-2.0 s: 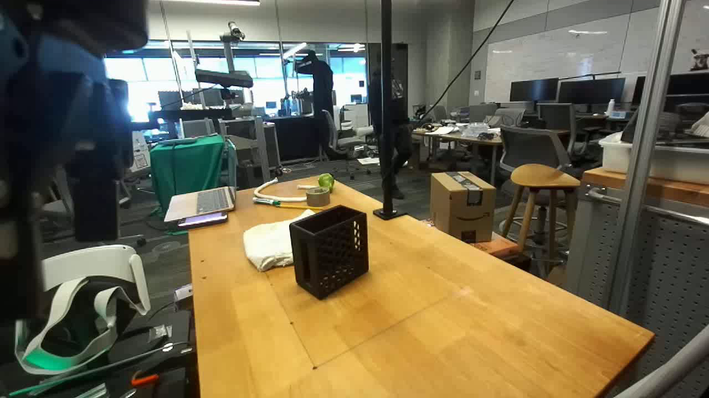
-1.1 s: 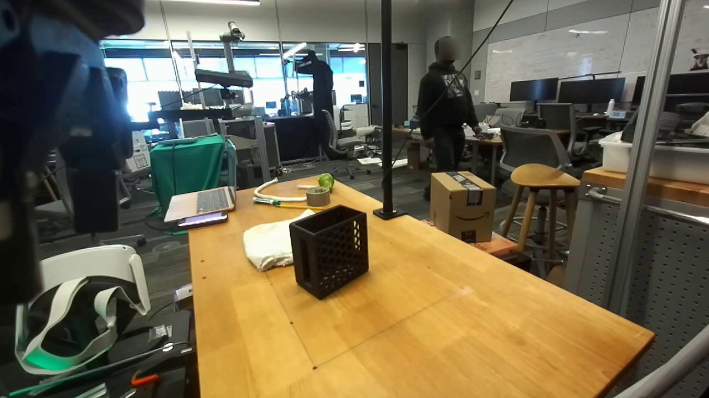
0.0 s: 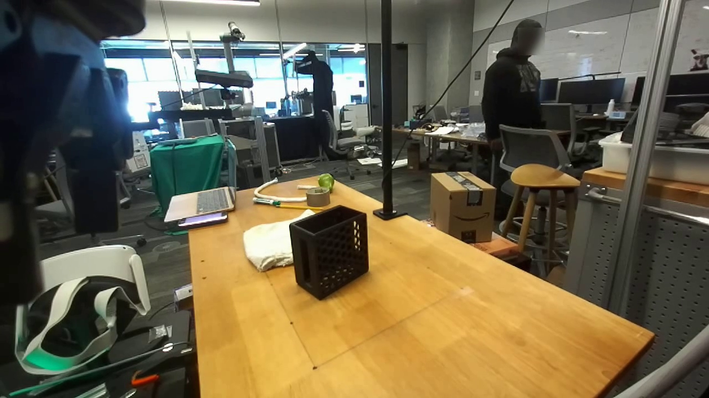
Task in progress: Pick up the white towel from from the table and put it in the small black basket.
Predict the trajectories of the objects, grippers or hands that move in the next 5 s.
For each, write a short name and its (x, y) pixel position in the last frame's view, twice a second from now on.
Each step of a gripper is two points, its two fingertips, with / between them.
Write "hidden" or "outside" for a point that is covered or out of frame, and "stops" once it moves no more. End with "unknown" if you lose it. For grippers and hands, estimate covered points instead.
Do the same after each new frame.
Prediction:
gripper: outside/(91, 238) outside/(91, 238) outside/(91, 238) outside/(91, 238) outside/(91, 238) outside/(91, 238) outside/(91, 238) outside/(93, 240) (140, 207)/(132, 197) (171, 156)/(136, 156) (191, 146)/(150, 148)

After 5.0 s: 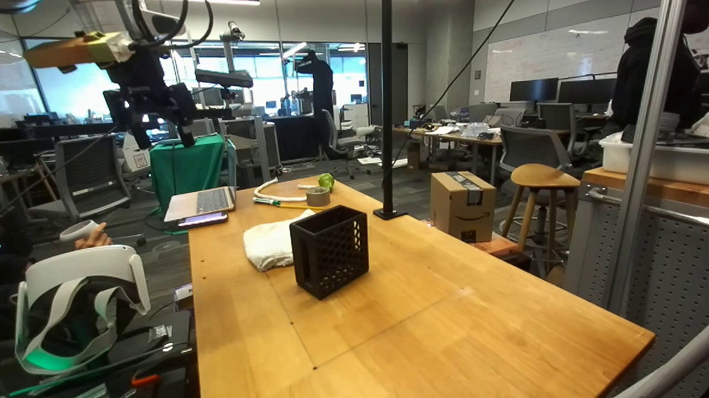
gripper: (191, 146)/(150, 148) (234, 161)/(196, 164) (273, 185)/(237, 188) (298, 197)/(264, 202) (313, 221)/(281, 223) (306, 253)/(273, 248) (291, 251)/(260, 244) (298, 226)/(268, 222) (285, 229)/(256, 225) (280, 253)/(251, 249) (278, 258)/(264, 257)

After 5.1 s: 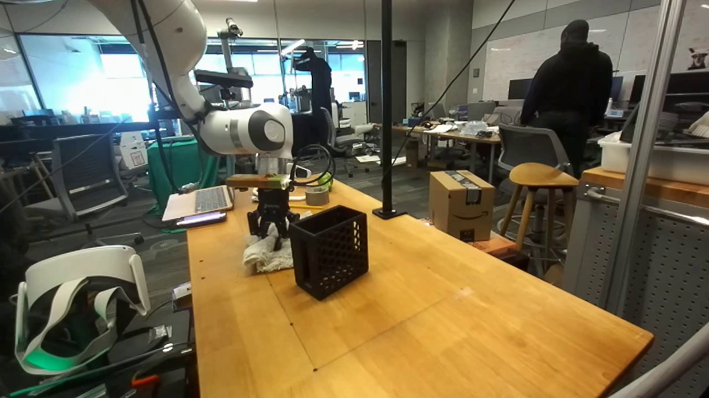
white towel: (275, 248) (285, 220) (309, 167) (303, 170) (298, 193) (311, 209) (321, 220) (313, 229) (297, 241) (281, 261) (265, 280)
small black basket: (329, 251) (329, 251) (329, 251) (329, 251) (329, 251) (330, 251) (332, 251) (325, 253) (316, 260) (317, 270) (318, 279)
gripper: (278, 252)/(269, 252) (287, 205)/(283, 205) (307, 143)/(302, 143) (294, 148)/(290, 149) (291, 176)/(287, 176) (310, 196)/(306, 196) (334, 210)/(329, 210) (322, 238)/(318, 237) (311, 244)/(306, 243) (316, 224)/(297, 222) (321, 175)/(278, 178)

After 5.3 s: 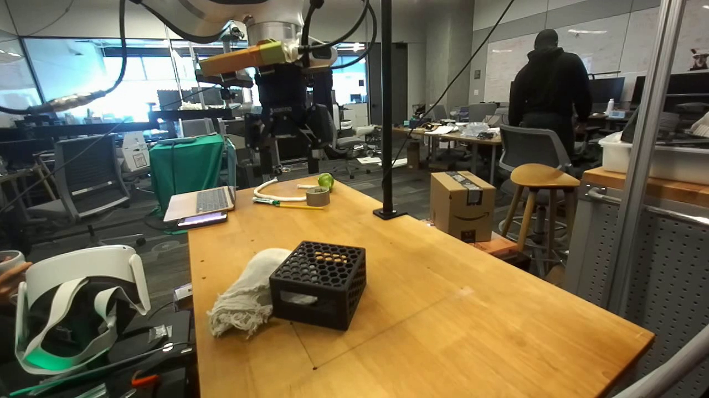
white towel: (256, 291) (256, 291) (256, 291) (256, 291) (256, 291) (256, 291) (256, 292) (257, 293) (256, 292) (257, 280) (263, 268)
small black basket: (319, 284) (319, 284) (319, 284) (319, 284) (319, 284) (319, 284) (319, 284) (320, 284) (319, 278) (305, 264) (299, 256)
gripper: (313, 174)/(270, 175) (283, 201)/(239, 199) (241, 234)/(196, 228) (254, 218)/(212, 224) (285, 210)/(250, 227) (315, 223)/(282, 243) (313, 240)/(280, 258) (314, 257)/(293, 270) (320, 249)/(313, 254) (319, 237)/(315, 239) (317, 229)/(313, 231)

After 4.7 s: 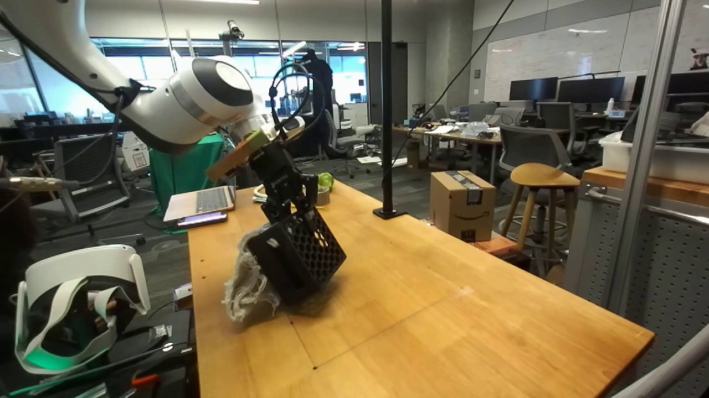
white towel: (258, 272) (267, 264) (276, 256) (280, 255) (272, 269) (259, 280) (251, 287) (248, 291) (246, 295) stops
small black basket: (296, 256) (302, 256) (309, 255) (312, 260) (305, 275) (301, 282) stops
gripper: (314, 232)/(311, 234) (321, 229)/(318, 230) (335, 230)/(331, 231) (340, 250)/(336, 250) (327, 270)/(323, 269) (338, 256)/(311, 248) (331, 170)/(283, 167) (239, 191)/(188, 195) (199, 182)/(148, 196) (230, 194)/(191, 215) (282, 227)/(247, 252)

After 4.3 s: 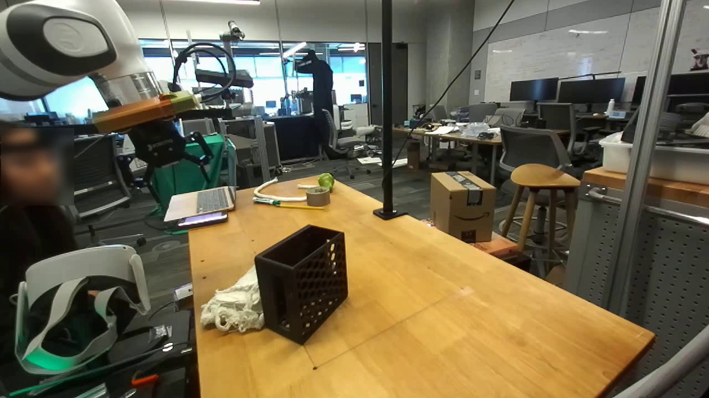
white towel: (245, 297) (245, 298) (245, 298) (243, 298) (240, 298) (240, 267) (244, 229) (255, 178) (265, 188) (275, 212) (287, 235)
gripper: (209, 183)/(164, 200) (261, 213)/(225, 237) (292, 239)/(255, 265) (282, 263)/(244, 283) (267, 270)/(252, 275) (259, 253)/(257, 254) (265, 184)/(262, 185) (263, 121)/(260, 122) (254, 159)/(251, 161) (272, 168)/(270, 170) (302, 208)/(299, 209)

